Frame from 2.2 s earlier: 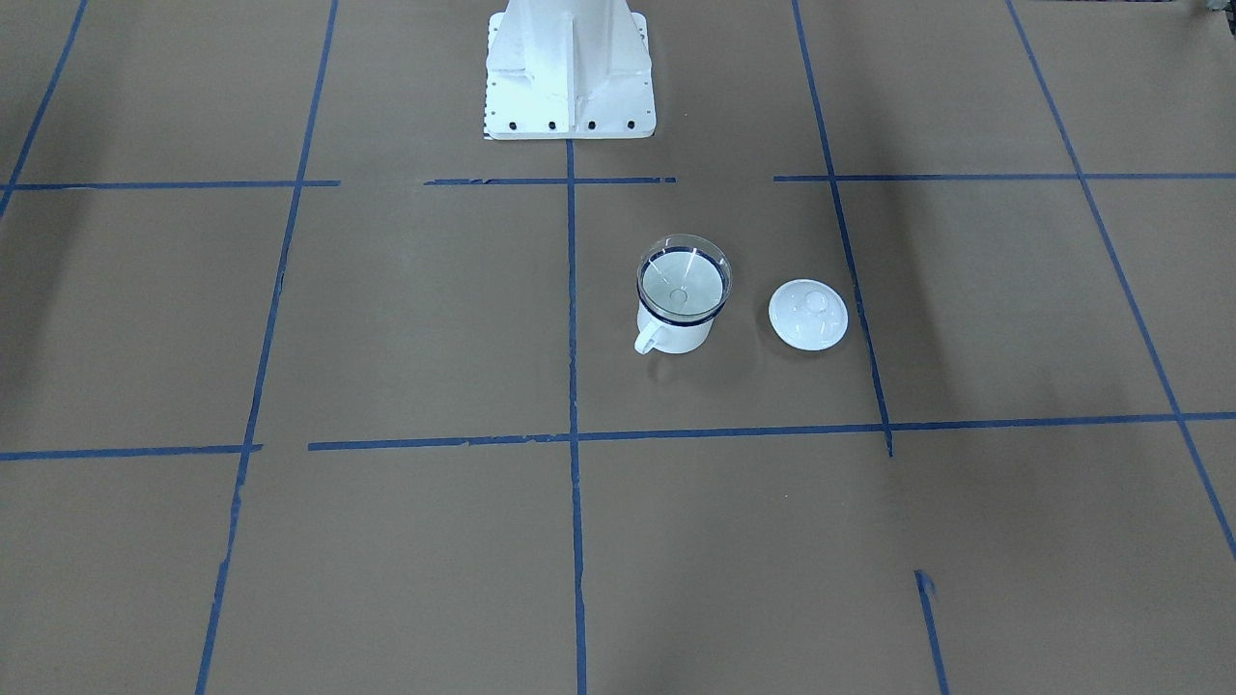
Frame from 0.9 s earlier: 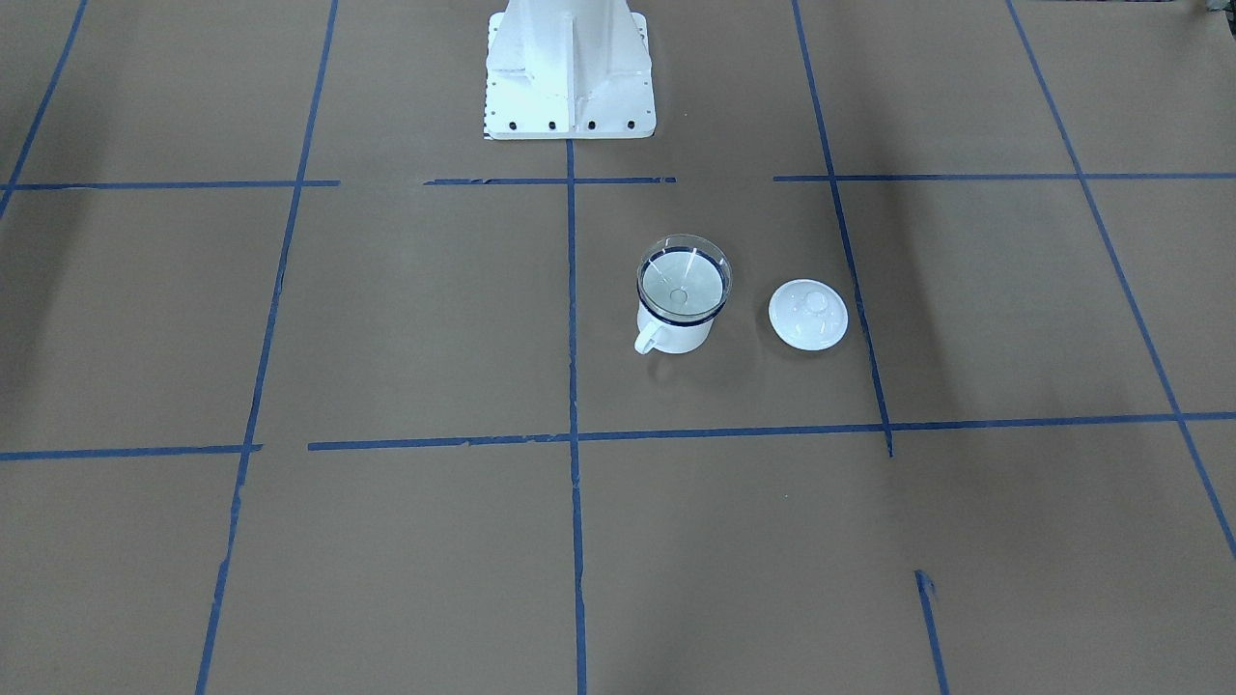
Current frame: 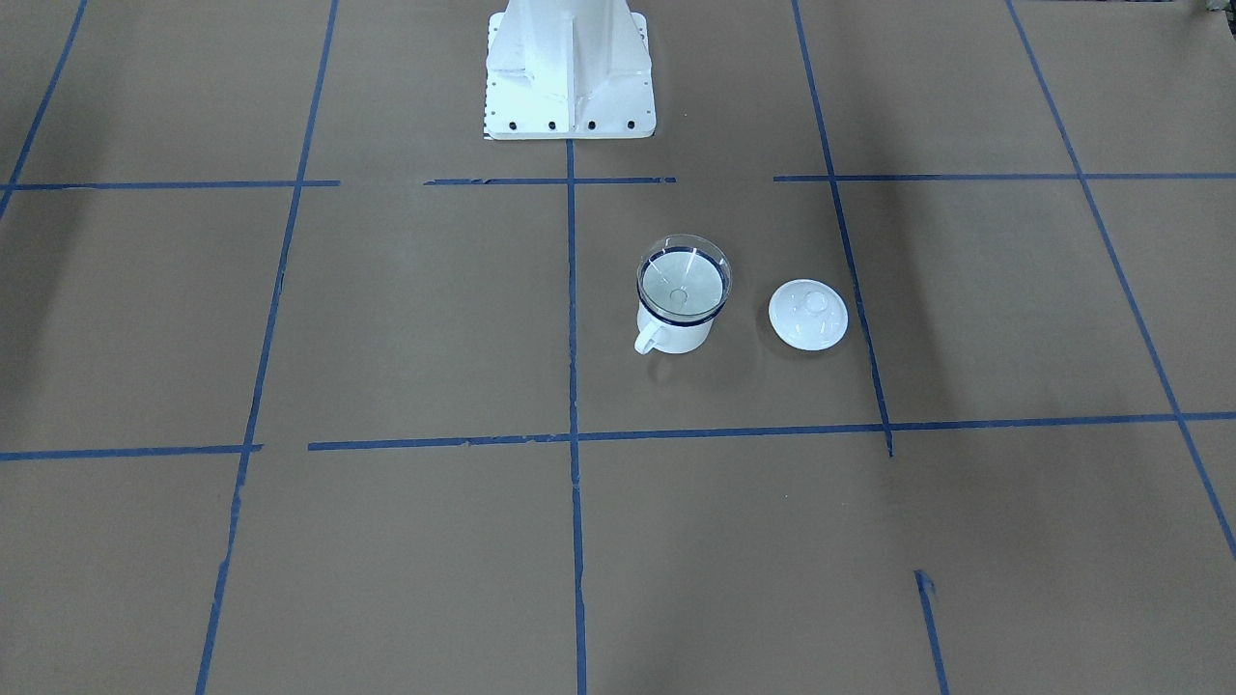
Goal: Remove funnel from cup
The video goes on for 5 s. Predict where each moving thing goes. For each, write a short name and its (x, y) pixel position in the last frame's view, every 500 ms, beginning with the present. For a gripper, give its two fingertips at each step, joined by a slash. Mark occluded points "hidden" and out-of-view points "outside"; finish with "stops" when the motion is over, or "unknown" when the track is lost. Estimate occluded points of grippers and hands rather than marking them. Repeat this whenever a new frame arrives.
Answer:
clear plastic funnel: (682, 284) (682, 284) (682, 284) (682, 284) (682, 284) (682, 284) (682, 284) (687, 284) (692, 279) (696, 255) (778, 262)
robot's left gripper: outside outside (1212, 261)/(1121, 256) (928, 274)/(843, 269) (806, 268)/(728, 265) (716, 267)/(641, 271) (665, 278)/(610, 281) (649, 283)/(632, 284) (645, 279)/(641, 279) (656, 242)/(652, 243) (720, 252)/(716, 252)

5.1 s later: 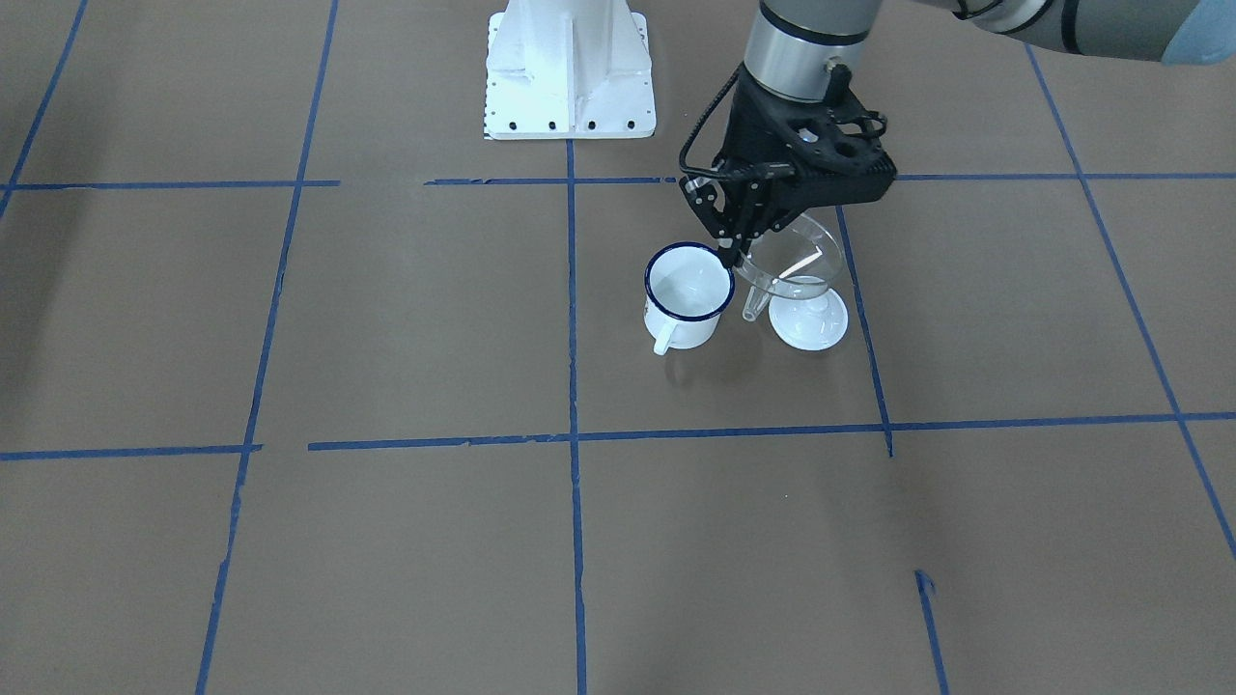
clear plastic funnel: (788, 263) (819, 394) (839, 494) (825, 507) (814, 514) (803, 515) stops
robot's left gripper: (729, 265)/(724, 265) (795, 415)/(792, 417) (817, 525)/(815, 527) (810, 534)/(809, 536) (806, 529)/(804, 532) (820, 508)/(799, 534) (812, 473)/(777, 498) (835, 374)/(782, 393) (855, 338)/(790, 349) (864, 329)/(800, 336) (858, 322)/(799, 329)

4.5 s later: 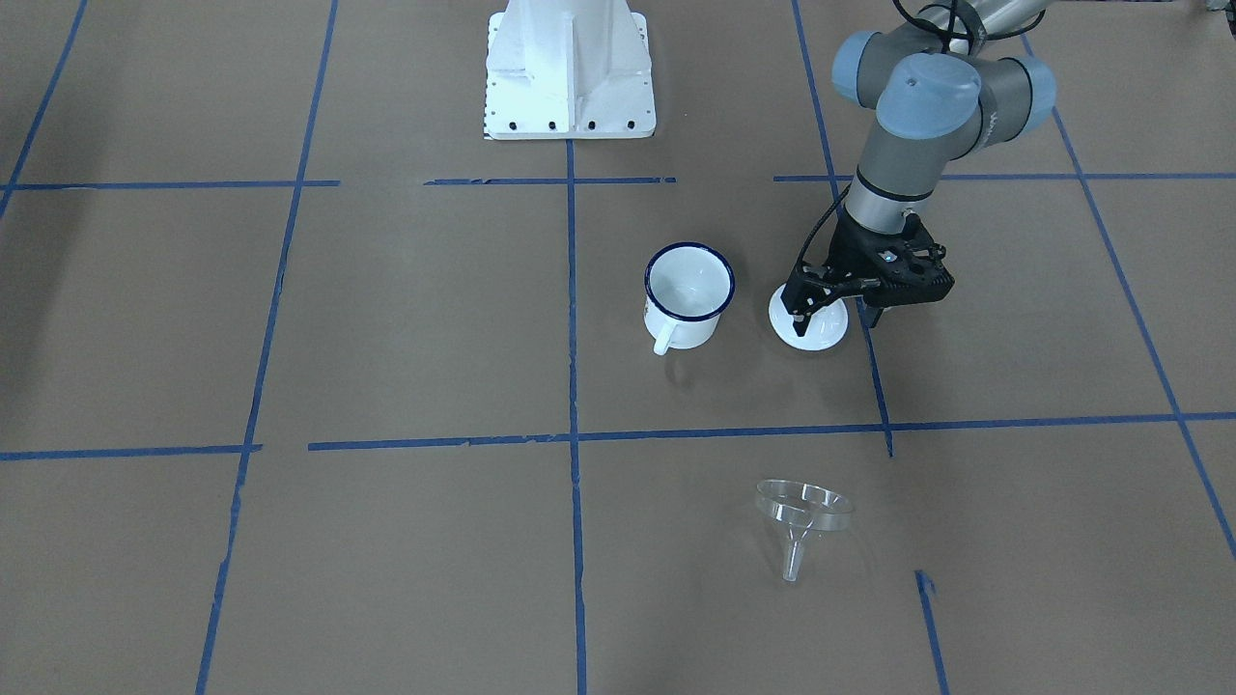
round white lid: (807, 315) (807, 315) (807, 315) (807, 315) (807, 315) (808, 314) (810, 314) (811, 311) (816, 280) (821, 249) (786, 245)
robot's left gripper: (864, 329)/(799, 336) (859, 323)/(800, 329) (840, 317)/(791, 322) (830, 318)/(796, 322) (828, 317)/(796, 320) (828, 316)/(796, 319) (827, 313)/(796, 316) (831, 311)/(804, 313) (829, 300)/(805, 302) (842, 251)/(816, 254) (803, 218)/(775, 223)

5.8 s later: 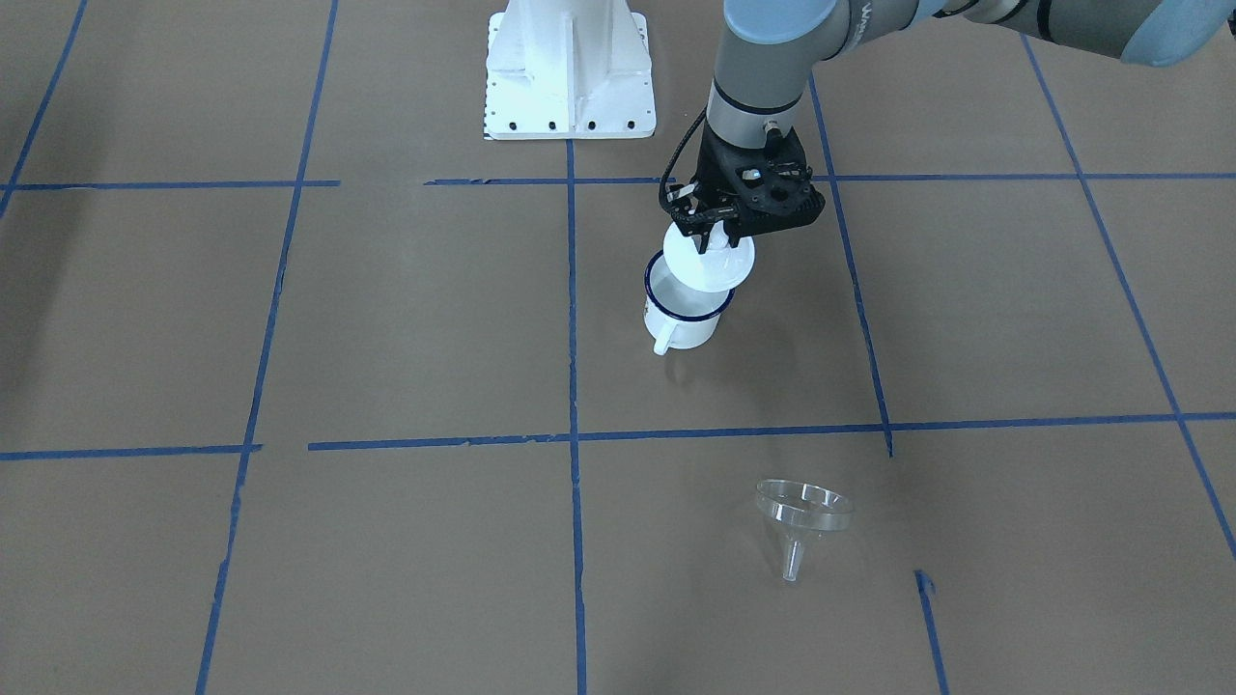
round white lid: (709, 253) (700, 266) (693, 276) stops
robot's left gripper: (721, 258)/(694, 263) (715, 272)/(688, 277) (713, 271)/(686, 276) (711, 272)/(684, 277) (710, 272)/(683, 277) (724, 270)/(669, 278) (736, 262)/(665, 271) (806, 264)/(730, 270) (1045, 296)/(957, 298) outside/(1229, 308) outside

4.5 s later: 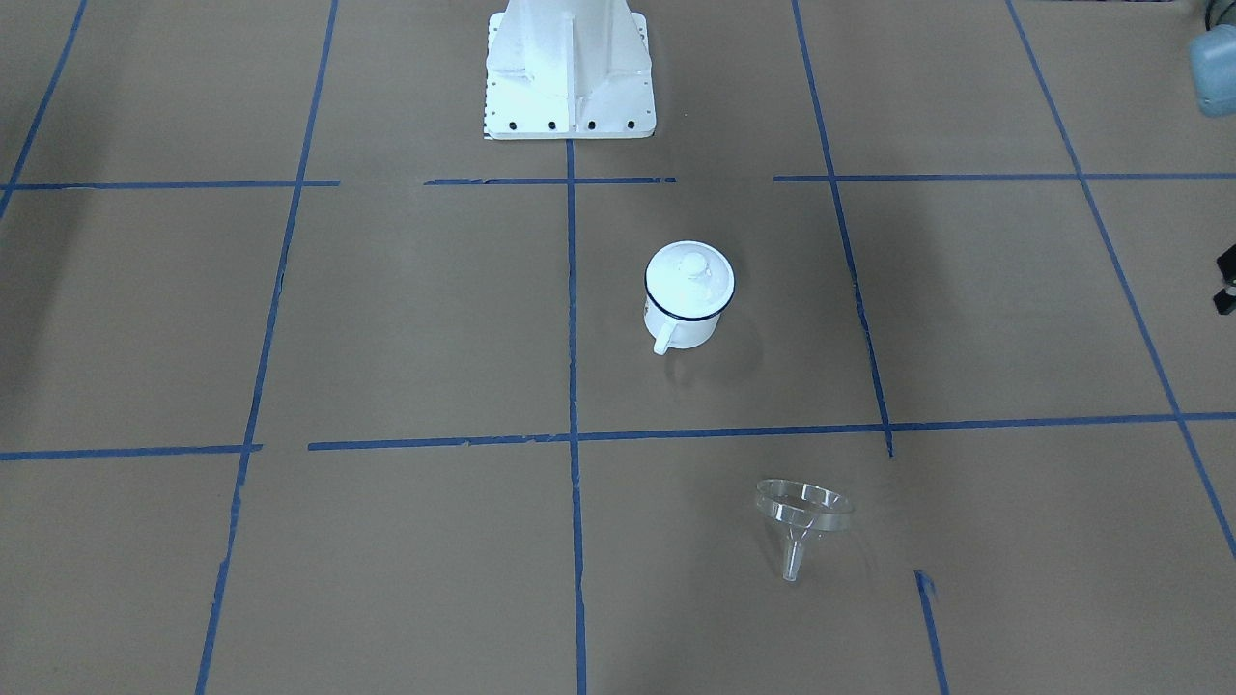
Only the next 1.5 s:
robot's left gripper: outside/(1224, 309) outside outside outside

